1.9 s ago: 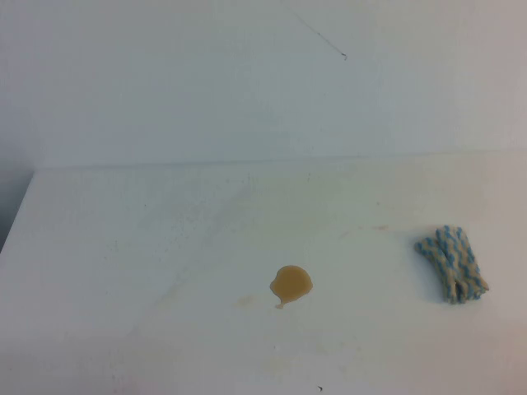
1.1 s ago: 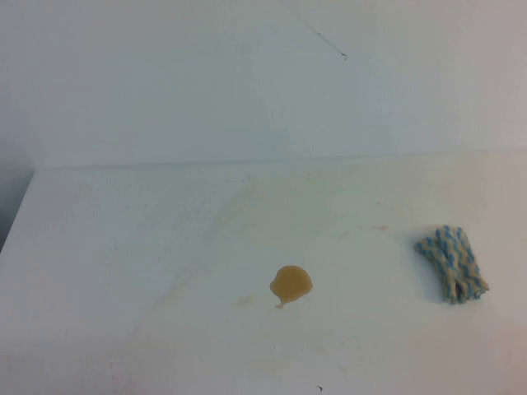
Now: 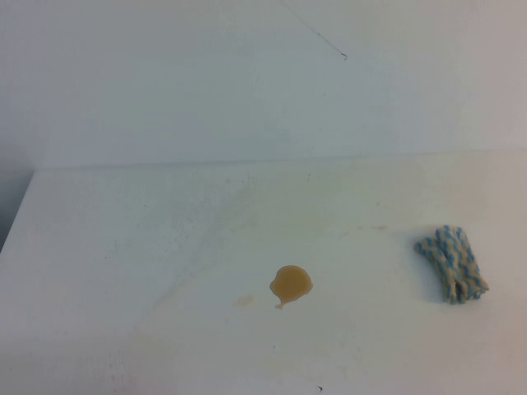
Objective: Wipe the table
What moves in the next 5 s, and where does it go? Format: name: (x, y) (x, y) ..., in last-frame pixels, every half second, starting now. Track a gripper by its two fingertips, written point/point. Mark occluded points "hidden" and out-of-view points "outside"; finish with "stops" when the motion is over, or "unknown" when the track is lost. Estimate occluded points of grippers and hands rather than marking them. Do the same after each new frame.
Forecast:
blue and beige patterned cloth: (454, 264) (454, 264) (454, 264) (454, 264) (454, 264) (454, 264) (455, 265) (456, 268) (458, 270) (417, 242) (298, 272)
black robot gripper: outside outside outside outside outside (464, 273)/(488, 271) (460, 272)/(482, 268) (452, 270)/(471, 265) (444, 267)/(459, 261) (407, 237)/(418, 231) (287, 267)/(299, 260)

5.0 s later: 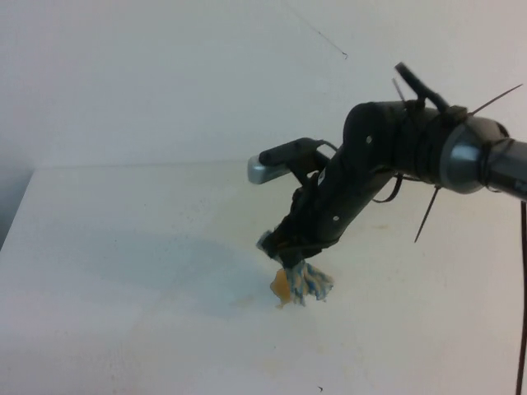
blue and beige patterned cloth: (298, 272) (287, 307) (304, 286) (321, 265) (335, 255) (367, 250) (409, 246) (421, 248) (428, 250) (421, 252) (421, 252)
black robot gripper: (287, 267)/(299, 260) (269, 302)/(282, 295) (287, 280)/(299, 273) (306, 259)/(317, 251) (321, 251)/(333, 244) (355, 249)/(367, 242) (398, 243)/(411, 236) (411, 241)/(424, 234) (424, 231)/(440, 225) (451, 185)/(476, 183) (506, 142)/(520, 146)

